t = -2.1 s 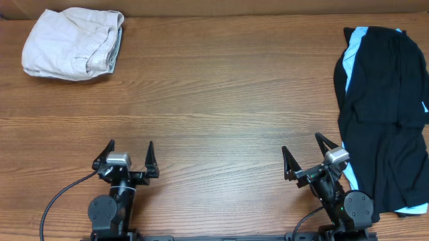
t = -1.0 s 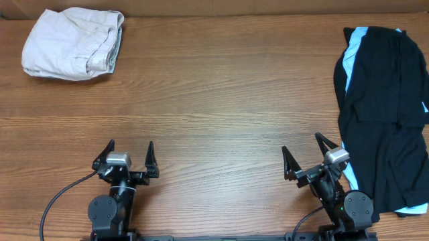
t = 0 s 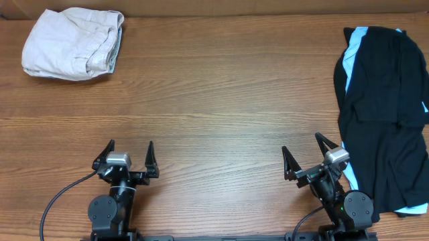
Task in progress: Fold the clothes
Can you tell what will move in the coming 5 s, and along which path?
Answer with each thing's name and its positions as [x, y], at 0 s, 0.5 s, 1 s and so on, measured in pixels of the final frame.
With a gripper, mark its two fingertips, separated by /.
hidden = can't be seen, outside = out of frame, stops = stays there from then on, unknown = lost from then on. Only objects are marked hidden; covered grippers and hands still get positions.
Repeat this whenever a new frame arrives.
robot's left gripper: [114, 141]/[149, 141] [114, 141]/[149, 141] [114, 141]/[149, 141] [114, 141]/[149, 141] [113, 140]/[149, 140] [89, 133]/[133, 133] [82, 106]/[127, 104] [102, 91]/[141, 90] [124, 96]/[154, 94] [123, 91]/[155, 89] [123, 91]/[155, 89]
robot's right gripper: [283, 149]/[316, 135] [283, 149]/[315, 135] [285, 147]/[318, 135] [290, 144]/[324, 134] [293, 141]/[329, 131] [324, 130]/[374, 118] [320, 92]/[369, 80] [290, 78]/[327, 68] [352, 84]/[379, 105] [365, 109]/[382, 132] [369, 108]/[379, 122]

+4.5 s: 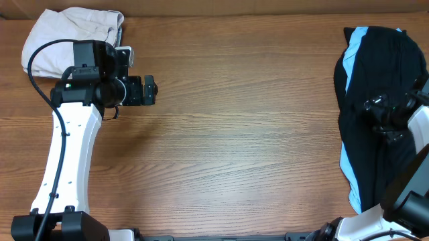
black t-shirt: [385, 120] [385, 120] [385, 120] [385, 120] [385, 123] [360, 128] [297, 137] [257, 143] [252, 145] [246, 147] [245, 147]
robot's left gripper: [123, 91]/[155, 89] [123, 91]/[155, 89] [123, 92]/[155, 90] [124, 92]/[155, 90] [125, 88]/[153, 86] [114, 54]/[146, 53] [76, 48]/[115, 43] [53, 57]/[94, 49] [85, 63]/[120, 58] [103, 69]/[136, 67] [102, 68]/[137, 67]
robot's right gripper: [365, 109]/[382, 132] [369, 108]/[379, 122] [372, 107]/[379, 117] [366, 118]/[371, 125] [365, 116]/[365, 116] [349, 84]/[349, 84] [232, 94]/[233, 94] [180, 149]/[193, 142] [254, 116]/[273, 118] [257, 130]/[276, 132] [261, 129]/[271, 131]

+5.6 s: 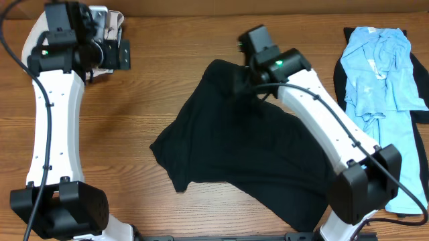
black t-shirt: [245, 147] [243, 150] [239, 159] [237, 158] [237, 150] [237, 145] [237, 145] [237, 145] [236, 144] [232, 140] [229, 138]
robot's left gripper: [91, 51]/[128, 52] [50, 23]/[95, 20] [21, 31]/[69, 23] [74, 35]/[115, 36] [110, 39]/[146, 44] [107, 66]/[144, 70] [154, 112]/[187, 118] [152, 157]/[177, 160] [160, 151]/[172, 153] [162, 119]/[162, 119] [151, 159]/[178, 160]
robot's right gripper: [242, 87]/[242, 87] [196, 93]/[197, 93] [174, 122]/[174, 122] [222, 91]/[222, 91] [257, 29]/[282, 31] [285, 62]/[323, 67] [314, 111]/[355, 125] [300, 108]/[338, 120] [299, 105]/[337, 117] stops

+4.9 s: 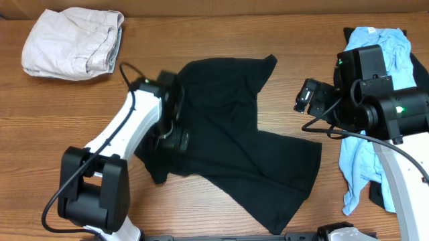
robot's left gripper: [151, 142]/[182, 145] [153, 154]/[172, 153] [157, 156]/[163, 156] [158, 150]/[167, 150] [159, 152]/[166, 152] [161, 154]/[161, 154] [157, 133]/[157, 133] [155, 124]/[160, 125] [155, 149]/[160, 150] [150, 166]/[167, 168] [148, 162]/[163, 162]

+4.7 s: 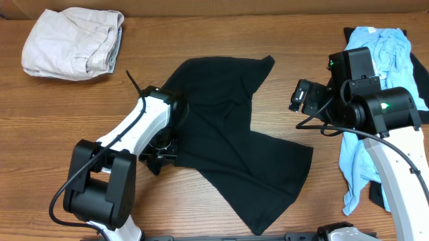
black t-shirt: [224, 137] [224, 137] [225, 136] [225, 135] [218, 128] [211, 121] [210, 119] [211, 119] [220, 115] [235, 102] [235, 102]
robot's left gripper: [146, 165]/[161, 165] [148, 169]/[157, 169] [152, 164]/[152, 164] [153, 112]/[153, 112] [145, 61]/[146, 61] [144, 61]/[144, 61] [142, 61]/[142, 61] [142, 61]/[142, 61] [142, 62]/[142, 62] [159, 76]/[159, 76] [162, 76]/[162, 76]
robot's right gripper: [294, 103]/[331, 114] [294, 103]/[331, 114] [294, 103]/[331, 114] [290, 112]/[325, 122] [258, 143]/[288, 148] [248, 156]/[271, 161] [256, 161]/[280, 169] [269, 158]/[270, 159] [292, 137]/[292, 137] [316, 106]/[334, 116] [272, 147]/[293, 152]

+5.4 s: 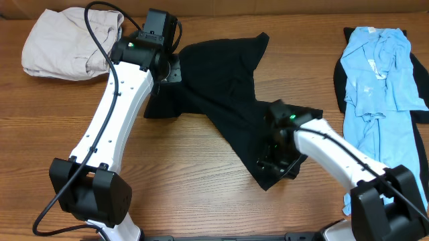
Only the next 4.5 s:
black t-shirt: [235, 102] [235, 102] [235, 90] [235, 78] [206, 100] [214, 105] [222, 44] [219, 25] [221, 47] [226, 72]
robot's left gripper: [162, 75]/[162, 75] [162, 77]/[162, 77] [157, 81]/[158, 81] [108, 39]/[108, 39] [11, 42]/[11, 42] [26, 24]/[27, 24] outside outside [142, 71]/[142, 71] [140, 103]/[140, 103]
robot's right gripper: [262, 173]/[280, 178] [261, 186]/[275, 191] [281, 182]/[281, 182] [360, 89]/[360, 89] [395, 87]/[395, 87] [389, 70]/[390, 70] outside outside [327, 74]/[327, 74] [326, 122]/[327, 122]

